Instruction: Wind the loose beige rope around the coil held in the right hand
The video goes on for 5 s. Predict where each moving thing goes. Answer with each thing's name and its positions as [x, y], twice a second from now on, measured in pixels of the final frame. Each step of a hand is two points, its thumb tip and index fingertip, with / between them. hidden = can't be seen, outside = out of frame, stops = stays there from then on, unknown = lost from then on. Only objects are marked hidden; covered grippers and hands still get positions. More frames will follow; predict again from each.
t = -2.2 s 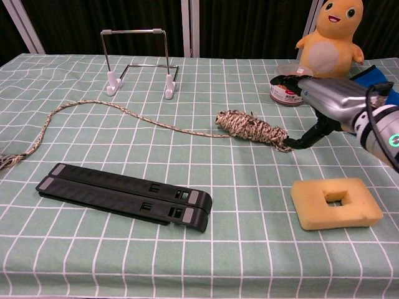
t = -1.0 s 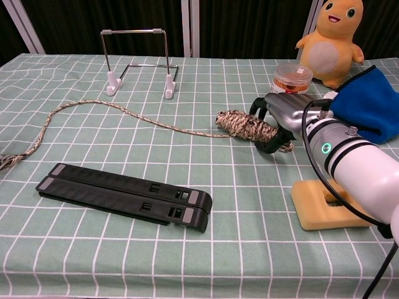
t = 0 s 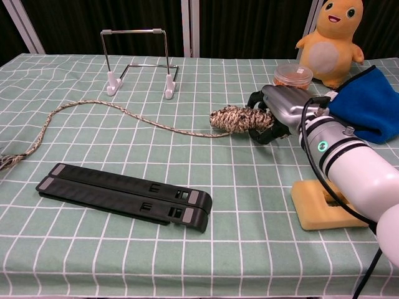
beige rope coil: [245, 120] [238, 102] [248, 44] [266, 10] [273, 1] [277, 1] [281, 1] [282, 1] [272, 1] [235, 5] [167, 21]
right robot hand: [251, 131]/[247, 108] [244, 115]/[244, 89] [248, 59]/[257, 38] [260, 18]/[274, 7] [265, 3]/[282, 0] [267, 5]/[287, 0] [271, 7]/[290, 0] [271, 7]/[291, 0] [262, 4]/[281, 0] [232, 13]/[244, 1] [175, 39]/[178, 10]
left robot hand: outside outside outside [11, 123]/[18, 88] [29, 151]/[30, 129] [26, 160]/[23, 146] [18, 160]/[19, 150] [22, 149]/[23, 142] [31, 107]/[33, 100] [37, 70]/[40, 62] outside

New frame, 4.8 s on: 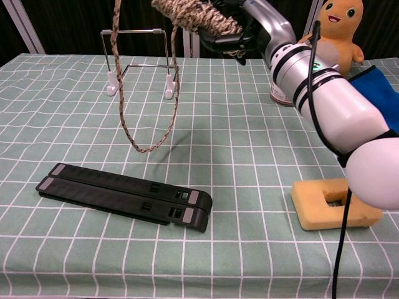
beige rope coil: [195, 14] [125, 32] [163, 21] [305, 0] hidden hidden [170, 12] [110, 30] [179, 9] [289, 1] [297, 0]
right robot hand: [201, 32]/[203, 4] [135, 49]/[142, 19] [176, 43]/[180, 5] [299, 0]/[284, 0] [334, 0]/[324, 0] outside [176, 30]/[184, 2] [126, 49]/[128, 14] [178, 20]/[190, 3] [283, 2]/[274, 0] [293, 0]/[297, 0]
left robot hand: outside outside outside outside [45, 11]/[39, 2] outside outside outside outside [90, 17]/[85, 7] [86, 16]/[79, 6]

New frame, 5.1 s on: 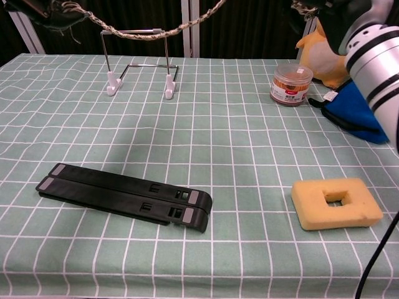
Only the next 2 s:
beige rope coil: [293, 0] [187, 22] [115, 40] [129, 29] [175, 6]
right robot hand: [290, 0]/[299, 0] [190, 33]/[197, 13] [131, 60]/[130, 25] [133, 42]/[138, 17] [157, 8]/[174, 3]
left robot hand: [85, 16]/[78, 6] outside outside outside [156, 11]/[151, 2]

